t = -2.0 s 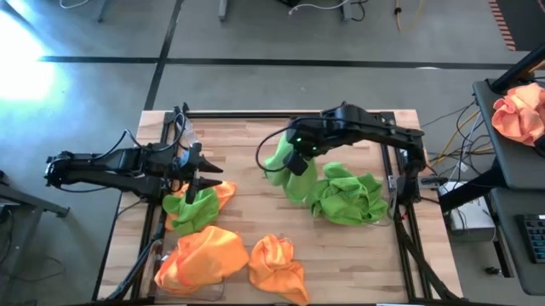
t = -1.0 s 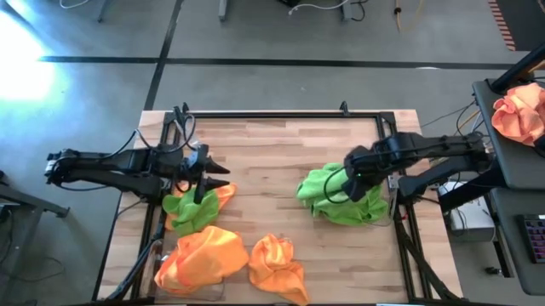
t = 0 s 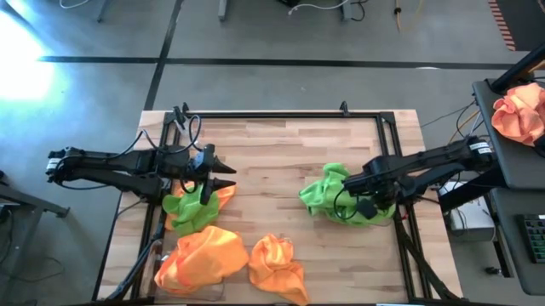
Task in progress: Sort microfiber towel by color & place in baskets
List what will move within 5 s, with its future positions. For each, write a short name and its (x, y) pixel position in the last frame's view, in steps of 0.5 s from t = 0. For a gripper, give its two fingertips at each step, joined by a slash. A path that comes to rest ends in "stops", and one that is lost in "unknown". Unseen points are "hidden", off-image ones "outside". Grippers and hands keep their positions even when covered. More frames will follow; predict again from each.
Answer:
robot's left gripper: (236, 173)/(236, 183) (237, 172)/(237, 182) (237, 172)/(237, 182) (237, 173)/(237, 182) (235, 179)/(234, 189) (223, 179)/(221, 189) (204, 176)/(202, 187) (197, 172)/(194, 183) (198, 171)/(196, 182) (201, 173)/(199, 184) (205, 177)/(202, 187)
robot's right gripper: (388, 207)/(388, 207) (385, 204)/(386, 204) (377, 203)/(382, 200) (355, 185)/(359, 183) (317, 175)/(320, 173) (308, 193)/(311, 190) (306, 194)/(309, 192) (305, 188)/(308, 186) (303, 183)/(306, 180) stops

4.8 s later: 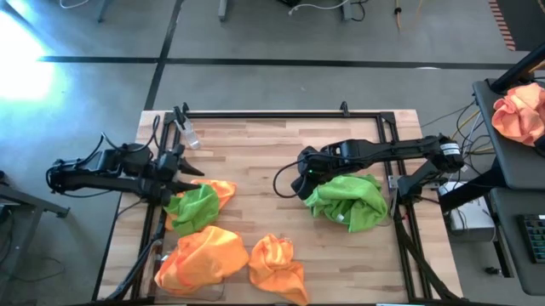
robot's left gripper: (205, 176)/(202, 187) (203, 166)/(203, 176) (194, 147)/(199, 155) (198, 152)/(202, 160) (203, 151)/(208, 160) (205, 177)/(208, 186) (191, 183)/(194, 191) (191, 192)/(194, 200) (196, 199)/(199, 206) (197, 201)/(199, 209) (198, 194)/(202, 202)

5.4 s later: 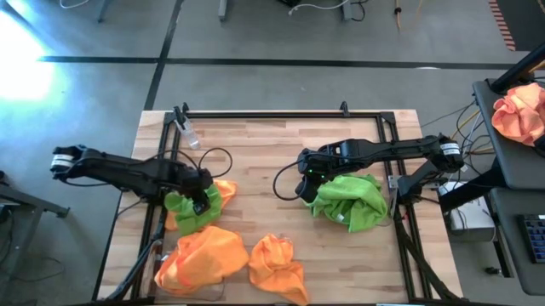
green microfiber towel: (194, 208) (197, 205) (208, 200) (230, 191) (252, 183) (258, 181) (259, 180) (258, 177) (257, 173) (257, 170) (258, 168)
robot's left gripper: (204, 194)/(207, 201) (210, 197)/(212, 199) (224, 191)/(224, 191) (242, 167)/(242, 167) (261, 167)/(261, 167) (264, 163)/(264, 163) (264, 163)/(264, 163) (263, 159)/(263, 159) (257, 147)/(257, 147) (256, 144)/(256, 144) (257, 142)/(257, 142)
robot's right gripper: (304, 181)/(307, 178) (304, 181)/(307, 178) (304, 181)/(307, 178) (287, 177)/(289, 174) (277, 168)/(279, 164) (272, 165)/(274, 161) (264, 163)/(269, 155) (264, 161)/(268, 153) (264, 156)/(269, 148) (265, 148)/(270, 141) (263, 147)/(268, 140)

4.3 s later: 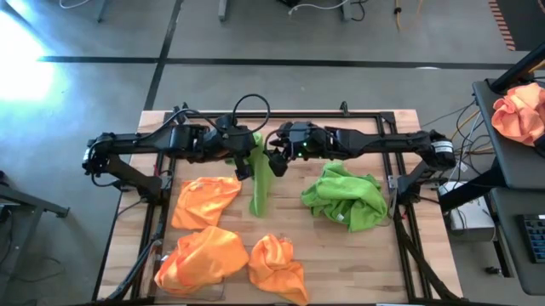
green microfiber towel: (257, 171) (258, 169) (258, 167) (259, 165) (260, 164) (261, 163) (261, 163) (262, 163) (262, 164) (265, 166) (273, 173)
robot's left gripper: (256, 144)/(256, 144) (258, 143)/(258, 143) (257, 142)/(257, 142) (257, 141)/(257, 141) (258, 137)/(258, 137) (267, 142)/(267, 142) (267, 143)/(267, 143) (267, 143)/(267, 143) (266, 147)/(266, 147) (267, 153)/(268, 159) (248, 156)/(250, 165)
robot's right gripper: (265, 150)/(270, 143) (262, 148)/(268, 141) (264, 143)/(269, 136) (268, 143)/(274, 136) (267, 149)/(272, 142) (265, 152)/(269, 144) (262, 150)/(266, 143) (264, 147)/(264, 145) (264, 146)/(264, 146) (264, 146)/(264, 146) (277, 155)/(277, 154)

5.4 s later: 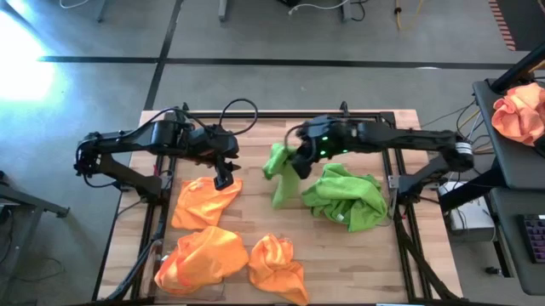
green microfiber towel: (284, 173) (320, 163) (333, 177) (337, 186) (339, 191) stops
robot's left gripper: (238, 158)/(240, 167) (234, 157)/(237, 165) (234, 163)/(237, 171) (224, 157)/(228, 164) (221, 154)/(226, 160) (224, 153)/(228, 160) (224, 154)/(228, 161) (223, 154)/(228, 161) (223, 158)/(227, 165) (211, 175)/(213, 183) (209, 193)/(210, 200)
robot's right gripper: (288, 157)/(288, 157) (330, 148)/(330, 148) (359, 171)/(359, 171) (364, 192)/(364, 192) (376, 212)/(376, 212) (374, 210)/(374, 210) (372, 212)/(376, 207) (365, 212)/(370, 206) (360, 211)/(365, 205) (321, 190)/(324, 185) (309, 186)/(312, 181)

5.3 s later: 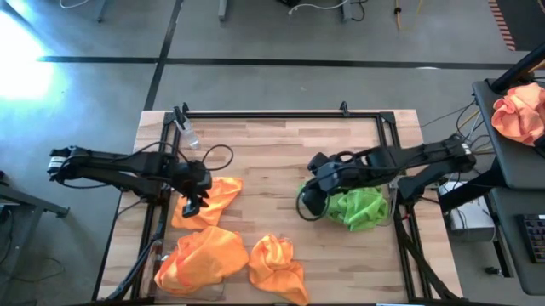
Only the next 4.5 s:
orange microfiber towel: (203, 202) (203, 202) (203, 202) (203, 202) (205, 203) (206, 203) (213, 202) (221, 201) (227, 189) (218, 189)
robot's left gripper: (208, 199)/(208, 206) (216, 187)/(217, 195) (216, 188)/(218, 195) (215, 192)/(218, 198) (215, 196)/(218, 202) (217, 197)/(219, 201) (218, 199)/(218, 199) (230, 196)/(230, 196) (229, 181)/(229, 181) (218, 186)/(218, 186)

